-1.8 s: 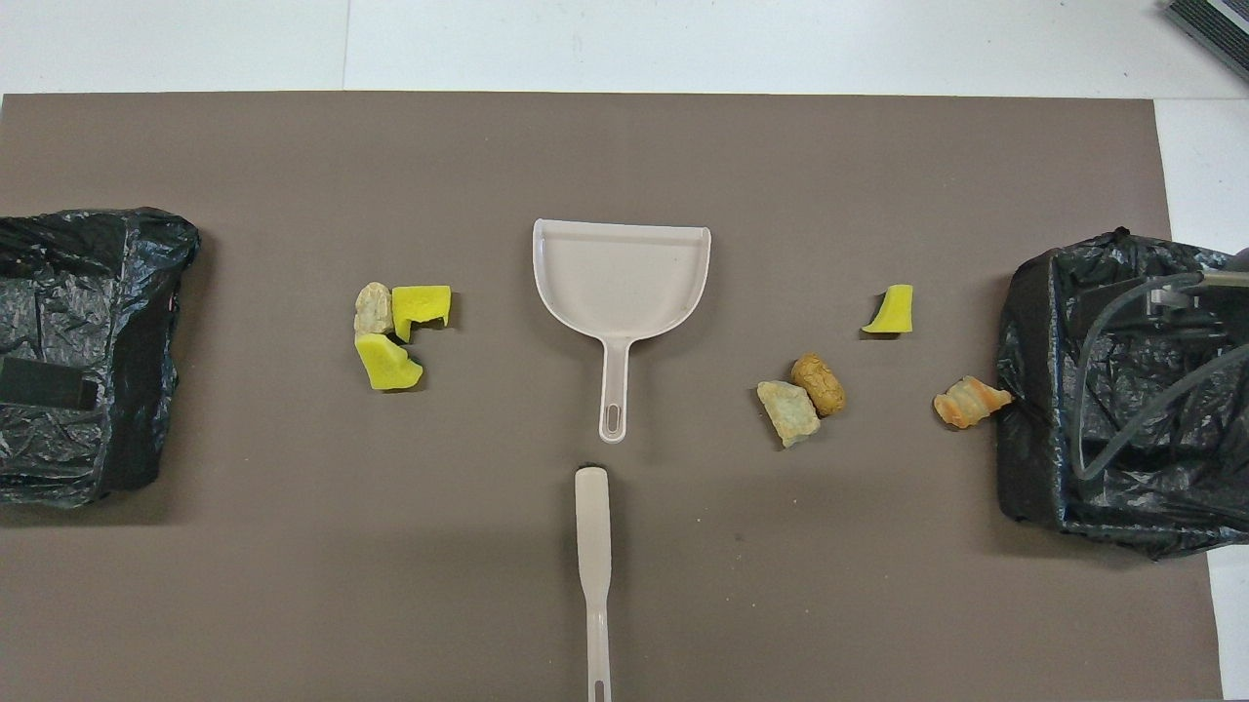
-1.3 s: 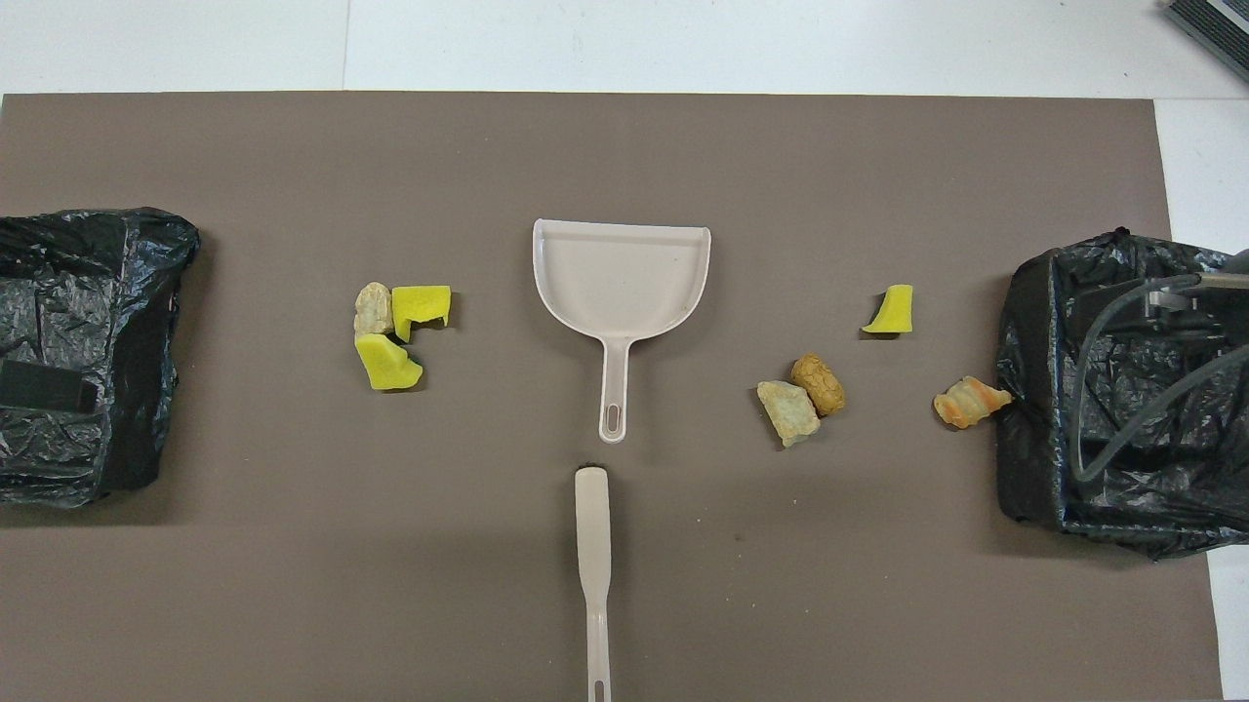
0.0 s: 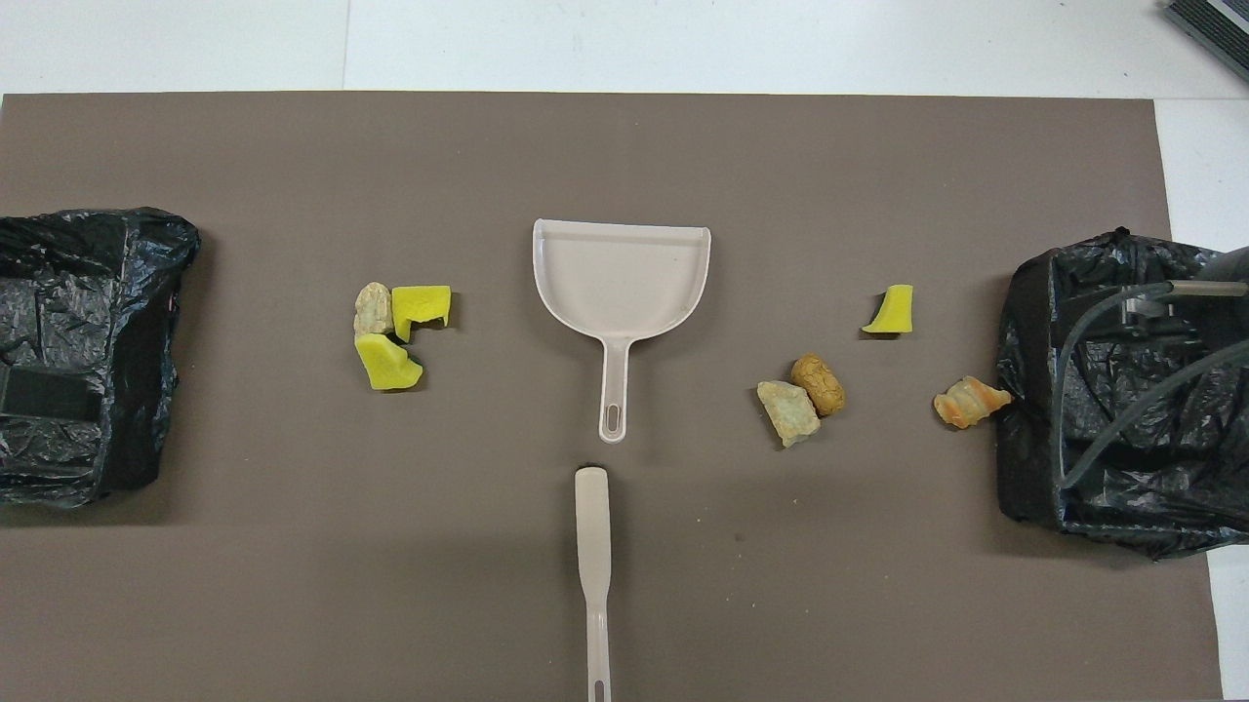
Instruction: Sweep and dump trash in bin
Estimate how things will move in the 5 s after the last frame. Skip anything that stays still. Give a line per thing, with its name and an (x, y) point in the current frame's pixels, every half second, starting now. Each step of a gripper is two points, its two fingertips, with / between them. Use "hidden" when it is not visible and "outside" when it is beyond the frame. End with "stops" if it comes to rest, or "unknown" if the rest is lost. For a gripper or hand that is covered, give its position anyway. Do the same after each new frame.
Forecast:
beige hand brush: (595, 577) (595, 577) (595, 577) (595, 577) (595, 577) (595, 577) (595, 577) (544, 596) (428, 589) (303, 506) (247, 409)
robot's left gripper: (85, 406)/outside (171, 445)/(51, 444) (380, 496)/(273, 497) (559, 571)/(467, 576) (629, 610)/(553, 614) (626, 633)/(554, 634) (611, 649)/(590, 650) (555, 681)/(533, 679) (403, 696)/(376, 693) (267, 559)/(241, 559) (231, 403)/(207, 405)
robot's right gripper: (1167, 341)/(1059, 333) (1165, 340)/(1058, 332) (1129, 324)/(1025, 320) (1058, 326)/(959, 328) (959, 317)/(868, 326) (868, 318)/(784, 331) (749, 323)/(670, 333) (665, 363)/(594, 361) (646, 384)/(586, 377) (636, 393)/(593, 388) (635, 395)/(610, 393)

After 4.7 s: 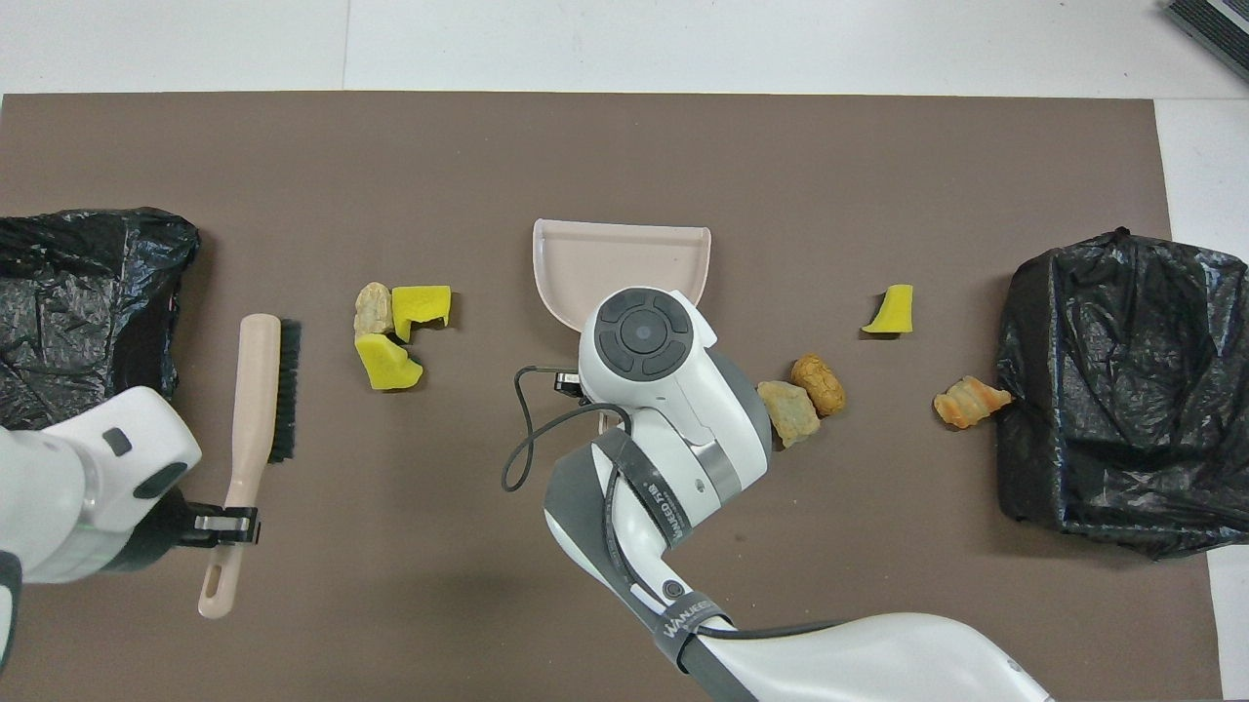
beige dustpan: (621, 304) (622, 287) (631, 287) (655, 320) (654, 346) (636, 356) (628, 357) (628, 357) (628, 334) (641, 329) (859, 315)
beige hand brush: (250, 449) (245, 379) (259, 348) (309, 362) (346, 364) (374, 363) (430, 372) (533, 416) (504, 461) (500, 465) (520, 492)
notched yellow sponge piece: (420, 308) (420, 308) (420, 308) (420, 308) (432, 304) (451, 296) (503, 293) (567, 300) (583, 293) (599, 288) (807, 270)
chunky yellow sponge piece: (386, 363) (386, 363) (386, 363) (386, 363) (395, 361) (417, 356) (472, 362) (601, 393) (611, 384) (626, 384) (858, 371)
pale striped bread piece: (373, 310) (373, 310) (373, 310) (373, 310) (386, 309) (408, 303) (463, 309) (570, 354) (583, 345) (600, 343) (820, 329)
robot's left gripper: (235, 484)/(209, 485) (241, 394)/(218, 397) (268, 415)/(246, 418) (323, 421)/(302, 425) (380, 419)/(361, 423) (447, 429)/(428, 431) (523, 462)/(504, 463) (557, 488)/(536, 489) (504, 530)/(481, 530) (468, 508)/(444, 512) (533, 552)/(509, 555)
robot's right gripper: (629, 398)/(605, 396) (652, 384)/(627, 387) (721, 373)/(700, 389) (777, 354)/(767, 377) (749, 356)/(745, 381) (733, 349)/(731, 374) (725, 346)/(724, 370) (715, 350)/(712, 374) (750, 327)/(747, 351) (834, 307)/(833, 333) (993, 282)/(996, 310)

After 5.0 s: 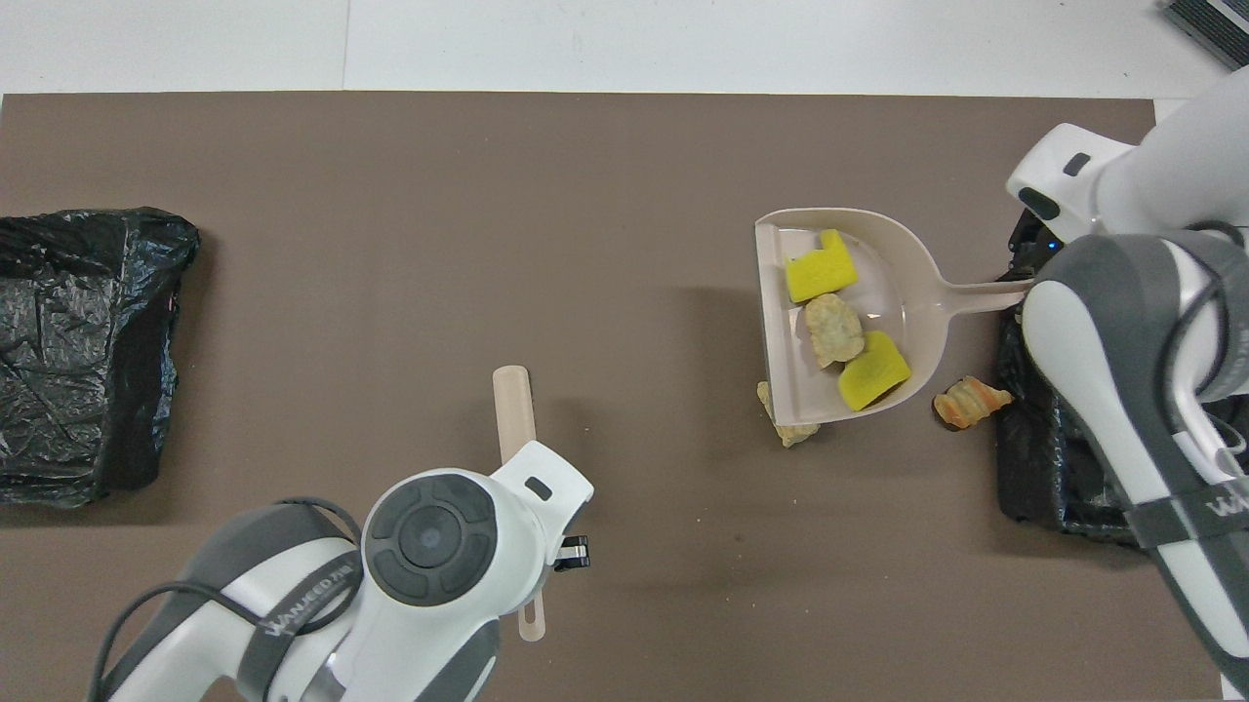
beige dustpan: (872, 314) (965, 314) (1119, 345) (1217, 377) (1243, 398) (1242, 379) (1204, 371) (1149, 361) (1071, 343) (905, 314) (726, 285)
beige hand brush: (521, 493) (553, 521) (567, 530) stops
notched yellow sponge piece: (820, 269) (913, 269) (1071, 295) (1155, 327) (1160, 353) (1165, 345) hidden hidden (1171, 341) stops
chunky yellow sponge piece: (872, 371) (965, 372) (1124, 402) (1194, 430) (1178, 446) (1171, 427) (1140, 460) (1122, 480) (1122, 480) hidden (1122, 480)
pale striped bread piece: (833, 328) (926, 331) (1079, 357) (1124, 381) (1081, 394) (1081, 394) hidden hidden (1081, 394) hidden (1081, 394)
robot's left gripper: (538, 557)/(515, 560) (595, 587)/(574, 589) (592, 591)/(571, 594) (598, 562)/(539, 572) (500, 474)/(421, 490) (359, 456)/(279, 462) (233, 393)/(136, 396) (140, 369)/(23, 373) (93, 377)/outside (104, 375)/outside (103, 373)/outside
robot's right gripper: (1003, 282)/(1007, 309) (1190, 297)/(1195, 325) outside outside outside outside outside outside (1126, 439)/(1098, 455) (915, 430)/(886, 436) (735, 386)/(709, 387)

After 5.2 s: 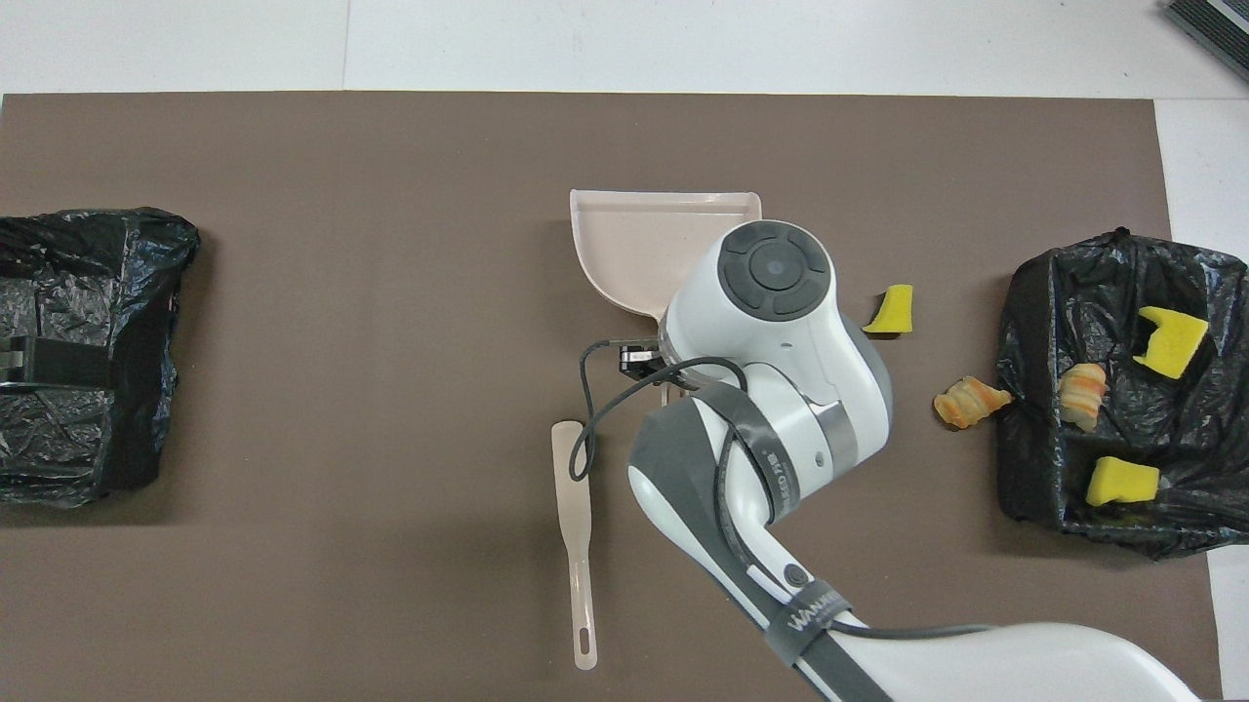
beige dustpan: (667, 275) (637, 268) (617, 263) stops
beige hand brush: (576, 534) (576, 534) (576, 534) (576, 534) (576, 534) (576, 534) (576, 534) (589, 534) (614, 532) (762, 512) (848, 482)
robot's right gripper: (690, 376)/(664, 376) (631, 355)/(605, 354) (655, 352)/(582, 350) (622, 468)/(544, 470) (631, 560)/(557, 565) (621, 593)/(562, 597) (615, 602)/(568, 606) (593, 602)/(572, 603) (628, 607)/(604, 608) (775, 583)/(750, 580) (939, 520)/(913, 514)

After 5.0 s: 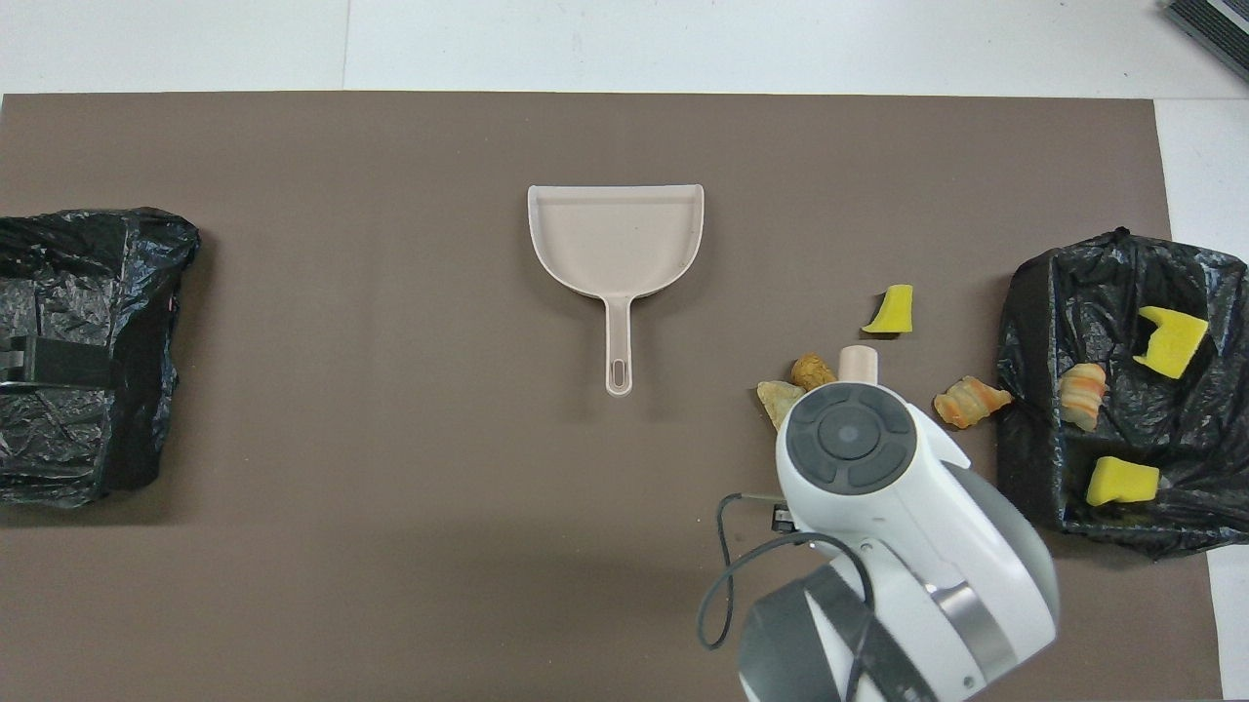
beige hand brush: (853, 480) hidden (973, 473) (934, 453) (897, 440) (905, 416) (935, 386) (951, 364) (942, 371) stops
orange croissant piece: (970, 402) hidden (966, 400) (946, 394) (899, 385) (870, 378) stops
robot's left gripper: (104, 373)/outside (104, 373)/outside (104, 373)/outside (104, 373)/outside (113, 373)/outside (368, 350)/(258, 347) (562, 321)/(475, 329) (631, 319)/(557, 329) (657, 349)/(584, 353) (637, 342)/(578, 344) (617, 330)/(594, 331)
robot's right gripper: (945, 520)/(919, 514) (988, 536)/(963, 529) (979, 529)/(955, 523) (918, 509)/(895, 506) (903, 493)/(878, 490) (951, 472)/(926, 472) (988, 436)/(965, 439) (993, 419)/(973, 423) (975, 430)/(955, 435) (979, 436)/(959, 441) (1007, 453)/(987, 459)

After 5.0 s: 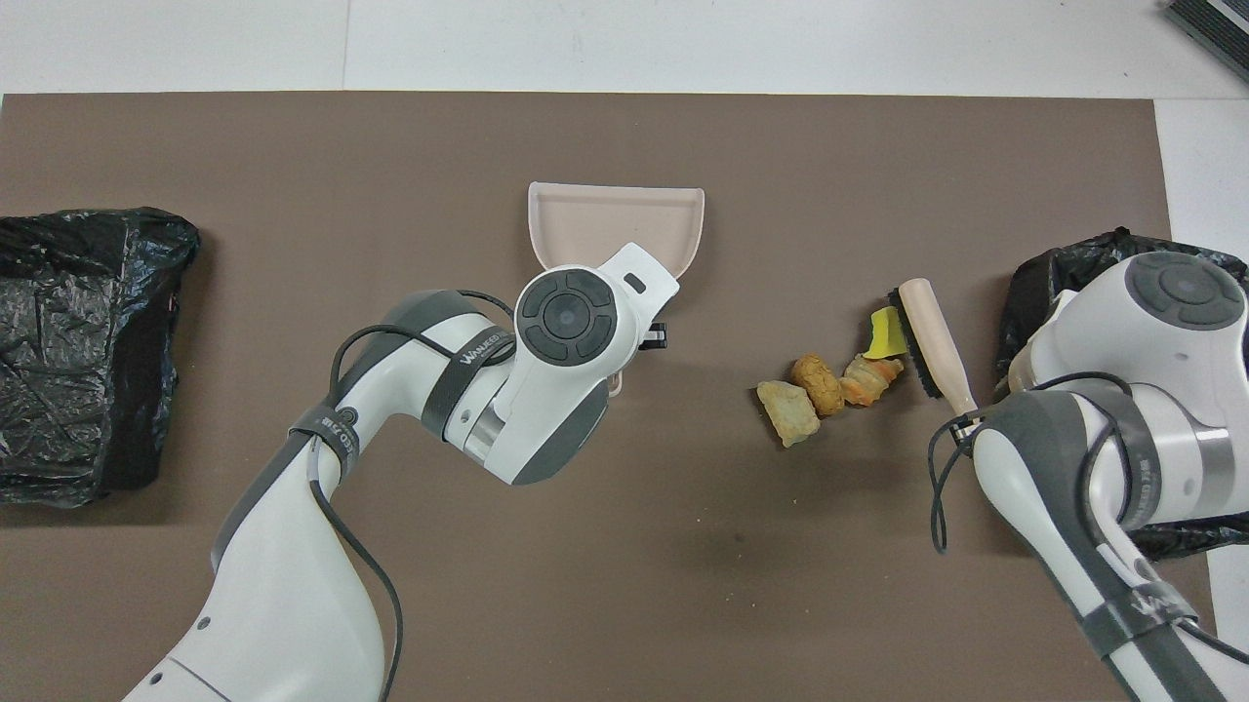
beige dustpan: (615, 263) (563, 230) (488, 255) (488, 334) (531, 380) (538, 382) stops
beige hand brush: (950, 376) (953, 401) (946, 420) (907, 431) (850, 440) (803, 438) (773, 437) (765, 439) (723, 439) (649, 435) (597, 433)
small yellow sponge wedge: (886, 333) (888, 343) (892, 349) (865, 356) (816, 364) (768, 364) (738, 363) (736, 363) (698, 360) (622, 353) (572, 351)
pale wedge-shaped bread piece: (786, 411) (786, 411) (786, 411) (776, 414) (734, 431) (691, 442) (663, 449) (662, 448) (650, 443) (636, 431) (632, 419)
brown oval nugget: (818, 384) (818, 385) (818, 386) (811, 398) (775, 414) (730, 422) (701, 427) (697, 425) (673, 419) (609, 412) (556, 404)
orange croissant piece: (870, 378) (870, 383) (870, 386) (853, 401) (810, 420) (765, 421) (736, 421) (731, 420) (704, 414) (663, 402) (640, 392)
robot's left gripper: (616, 329)/(592, 330) (512, 301)/(488, 291) (366, 323)/(354, 300) (400, 389)/(396, 364) (436, 418)/(430, 394) (442, 423)/(436, 399) (443, 423)/(436, 399) (444, 423)/(437, 400) (445, 423)/(438, 400) (447, 421)/(440, 398) (463, 429)/(454, 407)
robot's right gripper: (1008, 455)/(988, 461) (1001, 472)/(981, 478) (980, 485)/(958, 487) (910, 500)/(888, 500) (848, 506)/(828, 505) (789, 507)/(769, 507) (789, 500)/(768, 499) (777, 507)/(757, 504) (732, 504)/(712, 500) (637, 508)/(617, 506) (616, 504)/(594, 501)

